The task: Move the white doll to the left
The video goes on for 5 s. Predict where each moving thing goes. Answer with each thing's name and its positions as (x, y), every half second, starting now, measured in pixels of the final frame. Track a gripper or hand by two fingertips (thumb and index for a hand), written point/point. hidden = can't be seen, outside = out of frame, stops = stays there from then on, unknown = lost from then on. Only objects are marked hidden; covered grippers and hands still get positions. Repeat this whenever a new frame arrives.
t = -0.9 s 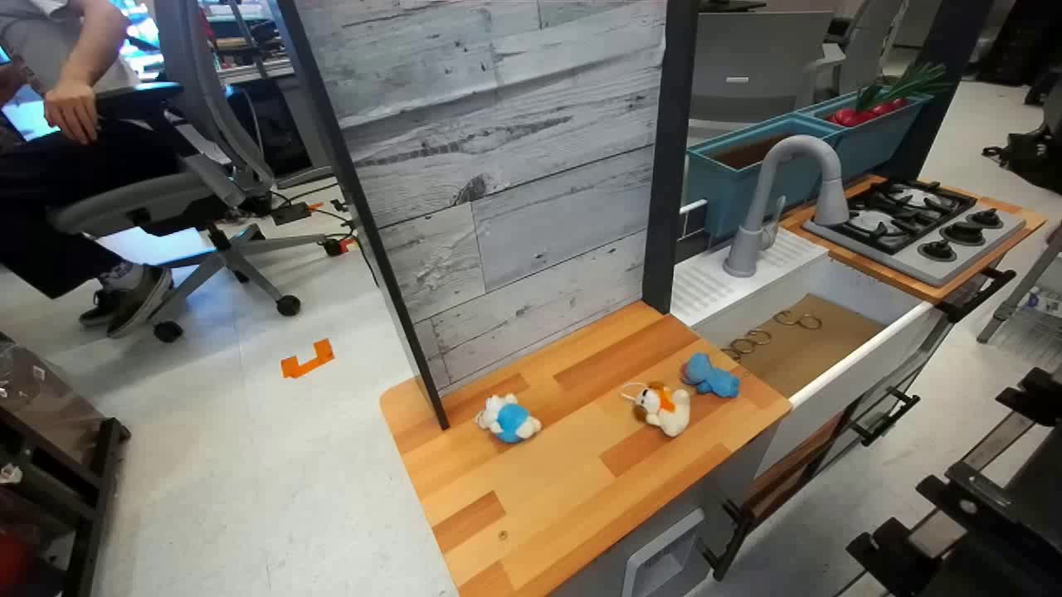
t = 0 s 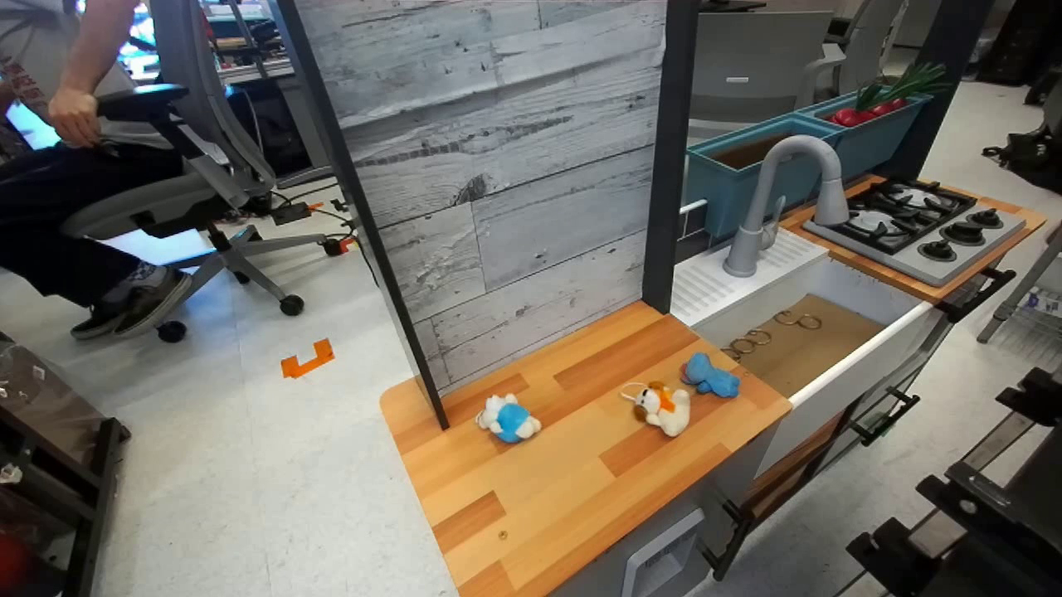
human hand: (53, 124)/(73, 143) (63, 124)/(80, 142) (58, 113)/(61, 128) outside outside (3, 179)/(0, 206) (7, 174)/(0, 198) (10, 151)/(0, 169) outside outside outside
gripper: outside outside outside outside (866, 114)/(800, 146) (768, 237)/(705, 280) (717, 298)/(660, 344) (691, 349)/(639, 396) (688, 374)/(638, 423) (690, 400)/(648, 444) (674, 411)/(658, 428)

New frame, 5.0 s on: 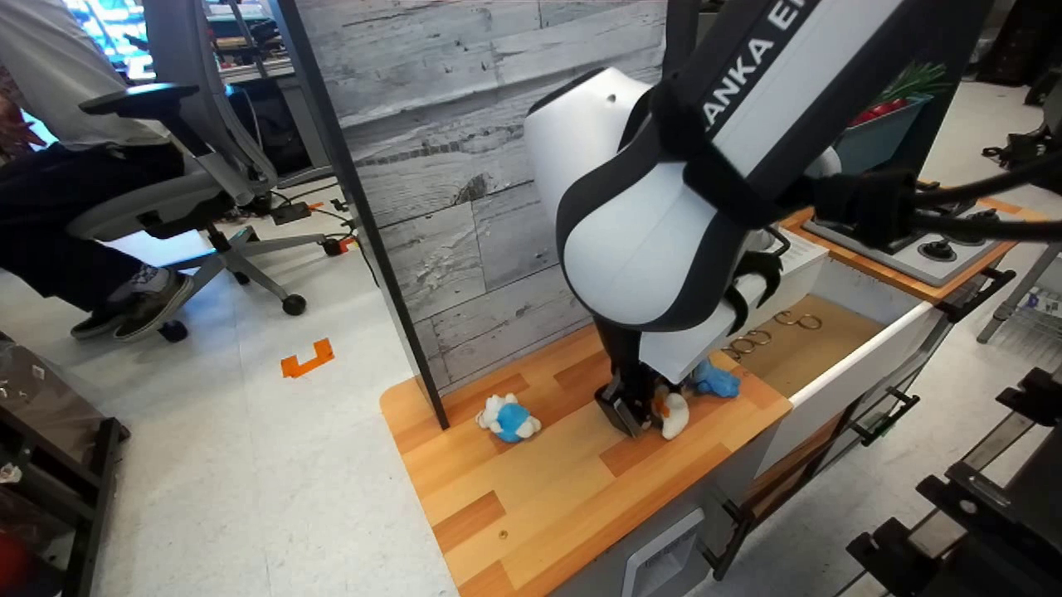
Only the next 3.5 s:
white plush dog with orange scarf: (665, 410) (635, 408) (612, 422) (605, 450) (606, 455) (607, 456) (608, 450) (609, 446)
gripper: (674, 411)/(658, 428) (649, 414)/(645, 419) (614, 429)/(610, 435) (609, 455)/(604, 462) (610, 459)/(606, 465) (613, 442)/(595, 476) (614, 407)/(580, 476) (620, 371)/(583, 439)

